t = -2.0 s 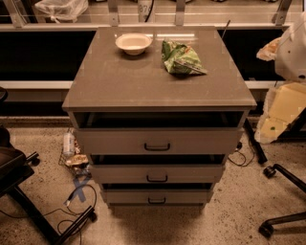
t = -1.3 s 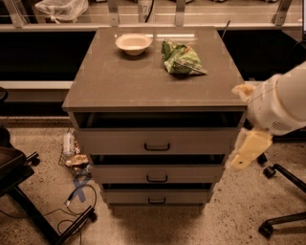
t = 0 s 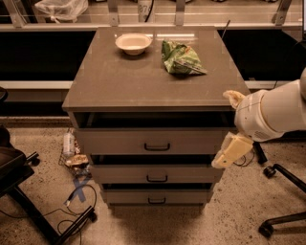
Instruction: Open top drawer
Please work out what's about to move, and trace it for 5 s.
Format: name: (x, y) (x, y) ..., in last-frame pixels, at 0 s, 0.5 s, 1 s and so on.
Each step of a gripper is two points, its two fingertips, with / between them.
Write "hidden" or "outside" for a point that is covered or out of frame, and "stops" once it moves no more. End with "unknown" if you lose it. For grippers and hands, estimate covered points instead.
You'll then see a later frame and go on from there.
gray top drawer: (159, 134) (159, 134) (159, 134) (159, 134) (159, 134) (159, 134) (159, 137) (159, 139) stops
robot gripper with yellow fingers: (225, 94)/(216, 165) (222, 106)/(212, 170) (216, 112)/(207, 170) (209, 117)/(202, 170) (202, 119)/(196, 166) (196, 124)/(192, 160) (195, 131)/(193, 155) (194, 138)/(193, 149) (193, 141)/(193, 147) (192, 141)/(192, 148) (196, 136)/(196, 142)

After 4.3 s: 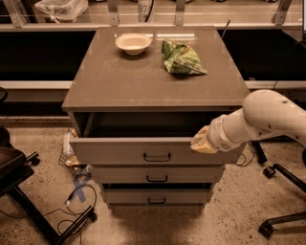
robot gripper with yellow fingers: (192, 141)/(193, 147) (194, 139)/(194, 145) (199, 131)/(199, 137) (200, 132)/(200, 141) (201, 120)/(200, 154) (202, 115)/(204, 163) (198, 115)/(202, 171) (196, 120)/(199, 174) (194, 124)/(197, 177) (192, 131)/(194, 170) (191, 137)/(192, 164)

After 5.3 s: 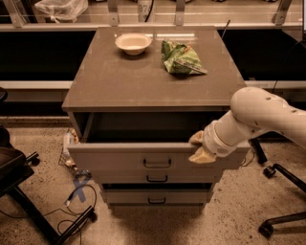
gray top drawer: (159, 143) (159, 149) (159, 153) (159, 155) (159, 156) (159, 156) (159, 156) (159, 156) (159, 162) (159, 164) (159, 165)
robot gripper with yellow fingers: (190, 141)/(190, 159) (192, 154)/(192, 166) (192, 161)/(193, 171) (192, 171)/(193, 179) (186, 176)/(188, 183) (188, 151)/(190, 157) (184, 145)/(185, 150) (176, 154)/(177, 159) (170, 170)/(172, 175) (169, 176)/(172, 181) (171, 178)/(173, 184)

